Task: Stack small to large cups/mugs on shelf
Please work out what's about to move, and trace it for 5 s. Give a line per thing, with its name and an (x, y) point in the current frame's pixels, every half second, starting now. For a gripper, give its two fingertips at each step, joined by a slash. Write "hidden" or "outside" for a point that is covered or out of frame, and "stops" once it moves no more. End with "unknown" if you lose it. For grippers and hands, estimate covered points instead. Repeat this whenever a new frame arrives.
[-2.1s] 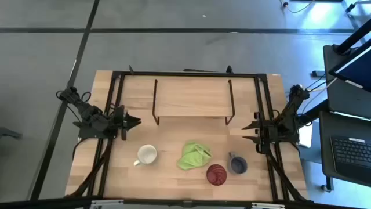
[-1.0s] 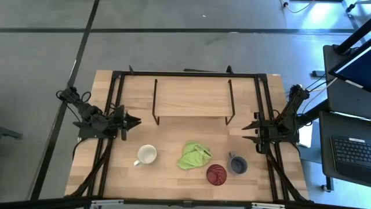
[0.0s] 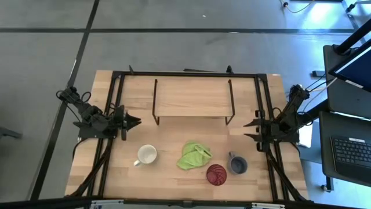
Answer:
red translucent cup: (216, 175) (216, 175) (216, 175) (216, 175) (216, 175) (216, 175) (216, 175) hidden hidden (215, 170) (209, 149)
robot's left gripper: (141, 119)/(142, 122) (139, 108)/(140, 110) (127, 90)/(127, 91) (136, 105)/(137, 108) (137, 115)/(137, 118) (133, 115)/(132, 118) (132, 120)/(132, 123) (137, 121)/(136, 124) (137, 120)/(136, 123) (138, 118)/(138, 121) (139, 113)/(139, 116)
robot's right gripper: (244, 134)/(243, 127) (255, 121)/(252, 116) (268, 111)/(264, 105) (250, 103)/(250, 98) (225, 135)/(229, 129) (219, 161)/(224, 156) (219, 169)/(225, 165) (222, 171)/(228, 167) (220, 172)/(225, 169) (223, 168)/(224, 167) (213, 141)/(213, 141)

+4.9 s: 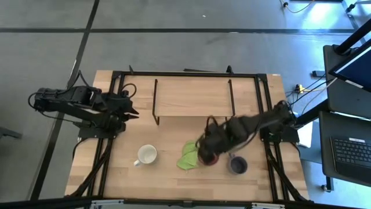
red translucent cup: (208, 156) (213, 121) (217, 94) (219, 91) (221, 89) (220, 89) (222, 88) (221, 87) (221, 89) (222, 91) (223, 93)
robot's left gripper: (139, 114)/(139, 117) (140, 110)/(140, 113) (139, 106)/(140, 109) (139, 105)/(140, 108) (140, 105)/(140, 108) stops
robot's right gripper: (215, 149)/(215, 149) (218, 111)/(219, 111) (231, 89)/(231, 89) (234, 84)/(234, 84) (231, 85)/(231, 84) (230, 84)/(231, 84) (231, 85)/(232, 85) (231, 83)/(232, 83) (230, 84)/(231, 84) (230, 85)/(231, 84) (230, 88)/(231, 88)

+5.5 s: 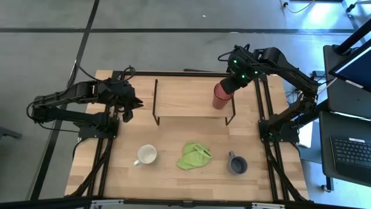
red translucent cup: (223, 96) (223, 96) (223, 93) (223, 89) (223, 88) (223, 88) (223, 88) (221, 89) stops
robot's left gripper: (143, 103)/(143, 105) (146, 104)/(146, 106) (148, 104)/(149, 107) (148, 104)/(148, 107) (148, 104)/(148, 107) (148, 104)/(148, 107) (148, 103)/(148, 106) (148, 103)/(148, 106) (148, 103)/(148, 106) (149, 102)/(149, 105) (146, 111)/(146, 114)
robot's right gripper: (229, 89)/(230, 88) (229, 89)/(230, 89) (228, 86)/(229, 85) (228, 83)/(231, 81) (230, 80)/(232, 79) (238, 68)/(238, 68) (234, 78)/(234, 78) (228, 83)/(228, 83) (229, 84)/(229, 84) (230, 59)/(230, 59) (210, 95)/(210, 95)

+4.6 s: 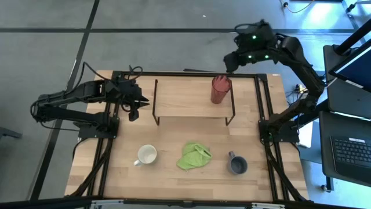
robot's left gripper: (149, 101)/(149, 103) (140, 117)/(139, 120) (135, 123)/(134, 125) (138, 123)/(137, 126) (141, 137)/(142, 139) (143, 143)/(145, 148) (141, 140)/(143, 146) (140, 143)/(143, 148) (142, 145)/(145, 150) (144, 147)/(145, 149) (147, 147)/(147, 148)
robot's right gripper: (221, 61)/(222, 61) (208, 102)/(209, 101) (201, 114)/(202, 111) (193, 118)/(195, 115) (196, 125)/(198, 116) (202, 130)/(204, 116) (200, 119)/(204, 105) (200, 116)/(204, 103) (199, 115)/(205, 103) (200, 115)/(206, 103) (205, 109)/(211, 97)

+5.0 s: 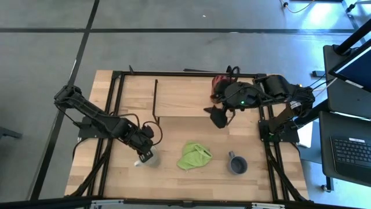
pale mug with white handle: (149, 157) (163, 135) (178, 114) (181, 99) (185, 92) (187, 93) (189, 95) (188, 95) (189, 96) stops
robot's left gripper: (147, 147)/(147, 148) (157, 120)/(158, 121) (174, 102)/(175, 102) (181, 90)/(181, 90) (181, 83)/(181, 84) (179, 84)/(179, 85) (180, 89)/(181, 89) (181, 90)/(181, 90) (181, 93)/(181, 93) (181, 92)/(182, 92) (183, 92)/(185, 91)
robot's right gripper: (205, 109)/(211, 97) (228, 94)/(236, 82) (225, 101)/(233, 89) (218, 106)/(228, 95) (214, 104)/(226, 94) (213, 96)/(226, 87) (231, 71)/(245, 62) (253, 58)/(266, 49) (265, 56)/(277, 46) (263, 57)/(275, 46) (262, 58)/(273, 47)

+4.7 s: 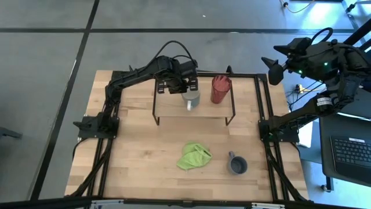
robot's left gripper: (181, 92)/(183, 92) (183, 91)/(185, 91) (183, 93)/(185, 93) (181, 89)/(184, 89) (180, 103)/(182, 104) (186, 106)/(186, 106) (190, 108)/(190, 108) (180, 109)/(181, 110) (164, 113)/(165, 114) (153, 138)/(153, 139) (154, 140)/(154, 141)
robot's right gripper: (261, 58)/(273, 47) (262, 58)/(273, 47) (261, 59)/(273, 48) (261, 59)/(272, 48) (261, 59)/(272, 48) (261, 59)/(272, 48) (261, 59)/(273, 48) (262, 62)/(272, 49) (248, 104)/(254, 96) (252, 147)/(261, 140) (245, 166)/(253, 160)

